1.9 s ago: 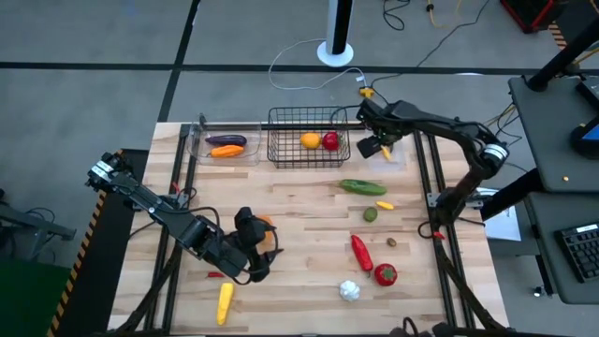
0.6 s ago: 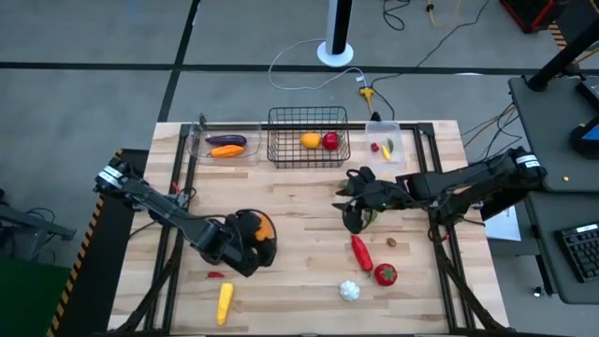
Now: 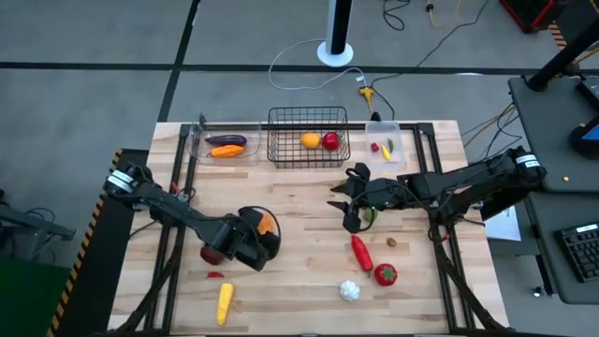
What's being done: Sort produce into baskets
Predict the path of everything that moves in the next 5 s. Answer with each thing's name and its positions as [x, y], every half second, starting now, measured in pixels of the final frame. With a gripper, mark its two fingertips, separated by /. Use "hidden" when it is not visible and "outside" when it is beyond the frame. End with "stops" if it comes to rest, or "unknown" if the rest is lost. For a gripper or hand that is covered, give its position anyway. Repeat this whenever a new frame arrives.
orange bell pepper: [265, 226] [265, 226] [265, 226] [265, 226] [265, 226] [266, 225] [267, 225] hidden [242, 132] stops
robot's left gripper: [256, 225]/[272, 233] [255, 225]/[270, 232] [250, 227]/[268, 233] [252, 226]/[271, 233] [253, 225]/[272, 232] [255, 226]/[270, 232] [259, 220]/[273, 229] [240, 171]/[254, 182] [238, 134]/[250, 145] [232, 132]/[240, 144] [241, 128]/[245, 141]

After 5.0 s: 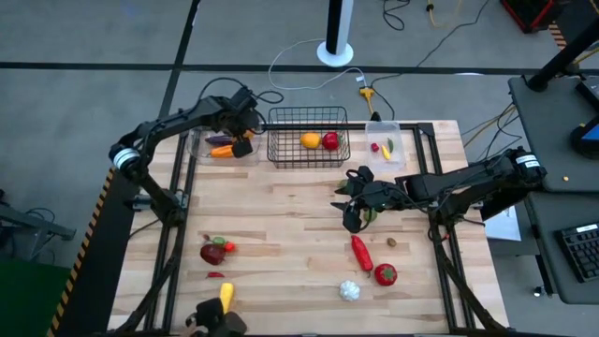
robot's left gripper: [241, 128]/[245, 141] [242, 123]/[246, 136] [245, 127]/[249, 139] [244, 126]/[249, 141] [241, 121]/[247, 136] [242, 124]/[254, 134] [259, 156]/[268, 170] [267, 187]/[275, 204] [275, 195]/[283, 213] stops
robot's right gripper: [331, 203]/[335, 193] [331, 203]/[335, 193] [331, 203]/[335, 193] [331, 203]/[335, 193] [331, 203]/[335, 193] [335, 217]/[337, 208] [348, 231]/[353, 224] [375, 220]/[382, 215] [369, 214]/[381, 207] [364, 221]/[376, 213] [365, 222]/[375, 215]

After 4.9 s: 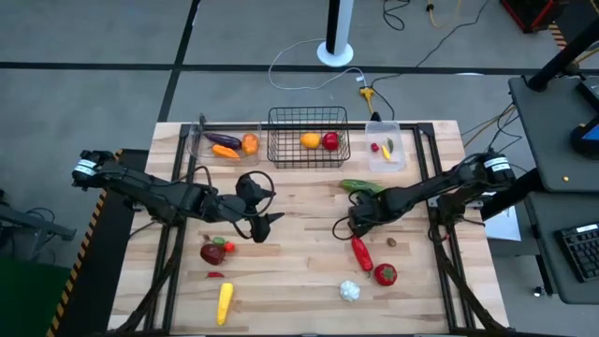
green lime: hidden hidden [320, 168] hidden hidden [328, 158] stops
robot's left gripper: [276, 195]/[284, 213] [276, 195]/[284, 213] [276, 206]/[283, 224] [273, 218]/[280, 236] [274, 223]/[282, 240] [274, 225]/[282, 241] [267, 234]/[276, 248] [250, 239]/[261, 254] [231, 240]/[240, 258] [230, 238]/[240, 256] [228, 235]/[237, 253]
robot's right gripper: [365, 221]/[375, 215] [344, 216]/[353, 208] [317, 174]/[325, 164] [325, 151]/[333, 142] [324, 152]/[332, 142] [323, 152]/[332, 141] [320, 145]/[327, 133] [325, 164]/[331, 151] [328, 193]/[332, 177] [329, 199]/[334, 184] [329, 201]/[334, 186]

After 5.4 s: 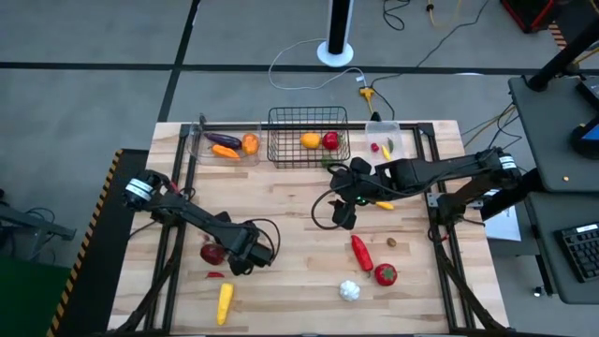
robot's left gripper: [224, 235]/[232, 252] [229, 237]/[237, 255] [228, 238]/[236, 254] [227, 238]/[235, 254] [230, 239]/[236, 253] [230, 239]/[237, 253] [228, 238]/[235, 251] [227, 237]/[233, 251] [228, 240]/[233, 250] [234, 241]/[237, 250] [266, 234]/[267, 244]

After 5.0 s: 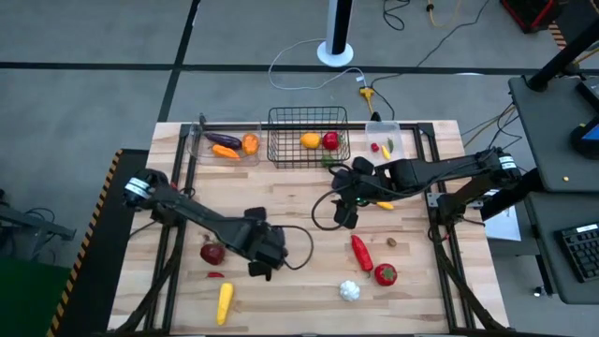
small red strawberry: hidden hidden [288, 138] [289, 129] [289, 146] [288, 160] stops
robot's left gripper: [266, 234]/[267, 244] [291, 191]/[291, 200] [285, 134]/[288, 142] [286, 122]/[289, 130] [286, 119]/[289, 129] [289, 127]/[294, 139] [286, 168]/[290, 182] [270, 216]/[271, 231] [261, 220]/[265, 235] [262, 219]/[266, 233] [266, 220]/[271, 235]
robot's right gripper: [334, 201]/[339, 187] [350, 202]/[355, 187] [350, 202]/[355, 187] [350, 202]/[355, 187] [350, 202]/[355, 187] [350, 202]/[356, 188] [365, 222]/[371, 209] [368, 242]/[377, 230] [356, 250]/[365, 239] [355, 254]/[367, 240] [351, 250]/[359, 241]

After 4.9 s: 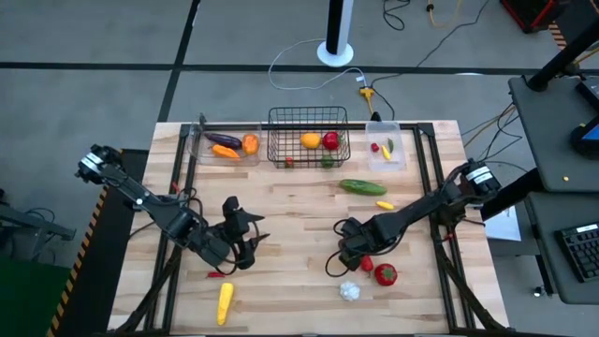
long red pepper: [361, 254] [357, 249] [320, 241] [294, 234] [285, 232] [285, 232] [278, 214] [255, 167] [238, 138] hidden hidden
robot's left gripper: [265, 219]/[270, 234] [268, 217]/[273, 231] [274, 225]/[278, 239] [273, 227]/[274, 242] [285, 224]/[287, 239] [287, 229]/[288, 234] [283, 218]/[284, 223] [251, 162]/[255, 165] [227, 140]/[230, 143] [225, 143]/[226, 147] [224, 143]/[226, 148]
robot's right gripper: [352, 252]/[361, 241] [347, 243]/[349, 240] [310, 238]/[311, 234] [285, 230]/[284, 225] [279, 229]/[279, 223] [279, 232]/[279, 220] [295, 220]/[297, 202] [307, 213]/[310, 195] stops

